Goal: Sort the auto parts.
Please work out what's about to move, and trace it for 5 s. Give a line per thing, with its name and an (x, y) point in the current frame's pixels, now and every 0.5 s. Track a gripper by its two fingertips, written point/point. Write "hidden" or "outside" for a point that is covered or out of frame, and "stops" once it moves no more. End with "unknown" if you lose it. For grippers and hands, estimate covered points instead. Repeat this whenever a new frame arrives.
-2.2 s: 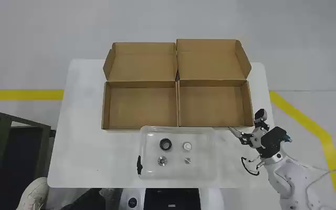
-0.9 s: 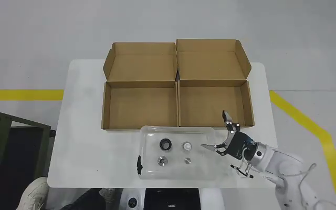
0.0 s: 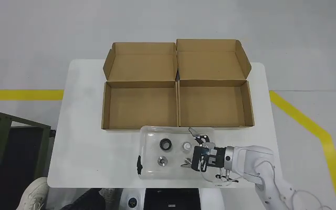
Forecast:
white plastic bottle: (187, 146) (187, 146) (187, 146) (187, 146) (186, 146) (194, 135) (202, 123) (206, 113) (210, 103) (203, 95) (196, 95)
robot's right gripper: (182, 168)/(188, 130) (182, 171)/(187, 134) (182, 165)/(186, 134) (181, 155)/(183, 141) (180, 153)/(182, 141) (181, 152)/(183, 139) (196, 131)/(199, 118) (209, 115)/(212, 103) (206, 107)/(210, 96) (197, 98)/(204, 89) (190, 96)/(196, 89)

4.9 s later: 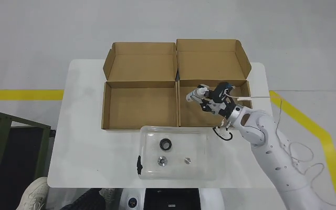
robot's right gripper: (191, 96)/(197, 89) (187, 96)/(193, 89) (182, 104)/(199, 84) (181, 115)/(200, 86) (175, 151)/(189, 113) (180, 171)/(188, 133) (186, 173)/(193, 136) (188, 171)/(193, 138) (187, 171)/(190, 142) (186, 168)/(188, 148) (185, 162)/(185, 156)

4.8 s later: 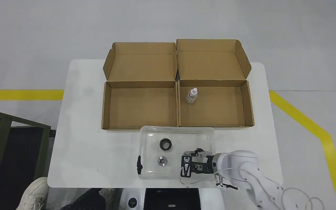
small yellowish bottle with silver cap: hidden hidden (182, 148) (188, 138) (196, 128) (202, 123) (202, 113) (206, 107) (205, 103) stops
robot's right gripper: (186, 165)/(186, 153) (184, 159)/(184, 154) (180, 153)/(181, 147) (184, 142)/(186, 135) (193, 132)/(195, 125) (200, 127)/(202, 120) (198, 117)/(201, 111) (203, 108)/(206, 103) (202, 103)/(205, 99) (200, 103)/(202, 100) (197, 106)/(203, 98)

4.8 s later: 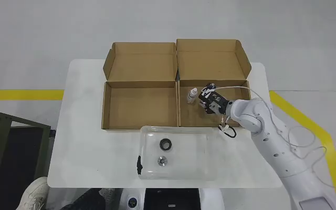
robot's right gripper: (199, 104)/(202, 100) (197, 106)/(204, 96) (196, 108)/(204, 95) (178, 130)/(185, 112) (165, 146)/(169, 127) (162, 159)/(166, 133) (164, 157)/(168, 131) (162, 153)/(166, 130) (160, 152)/(163, 134) (158, 152)/(160, 137) (158, 154)/(159, 138)

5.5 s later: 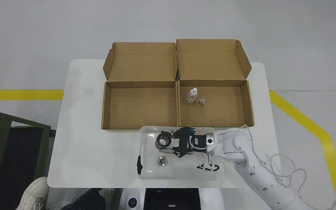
black cylindrical sleeve: (163, 141) (177, 125) (180, 109) (173, 100) (165, 94) (161, 95) (157, 96) (157, 97) (159, 99) stops
robot's right gripper: (160, 151)/(162, 134) (174, 136)/(176, 118) (176, 119)/(179, 102) (167, 108)/(173, 94) (159, 102)/(166, 90) (154, 102)/(161, 90) (152, 102)/(159, 91) (151, 108)/(163, 89) (147, 114)/(160, 87) (144, 135)/(154, 100) (149, 161)/(156, 123)

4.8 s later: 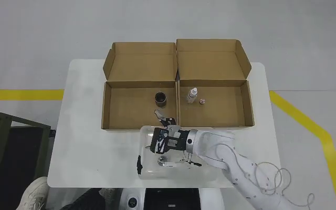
silver metal flange: (162, 161) hidden (162, 161) (162, 161) hidden (163, 151) (164, 148) (169, 142) (172, 137) (170, 126) (167, 117)
robot's right gripper: (147, 150)/(155, 113) (152, 167)/(158, 130) (157, 171)/(161, 138) (159, 170)/(162, 140) (158, 164)/(160, 145) (157, 158)/(158, 147) (158, 154)/(160, 143) (164, 146)/(167, 135) (167, 142)/(170, 131) (164, 132)/(167, 121) (157, 118)/(160, 109)

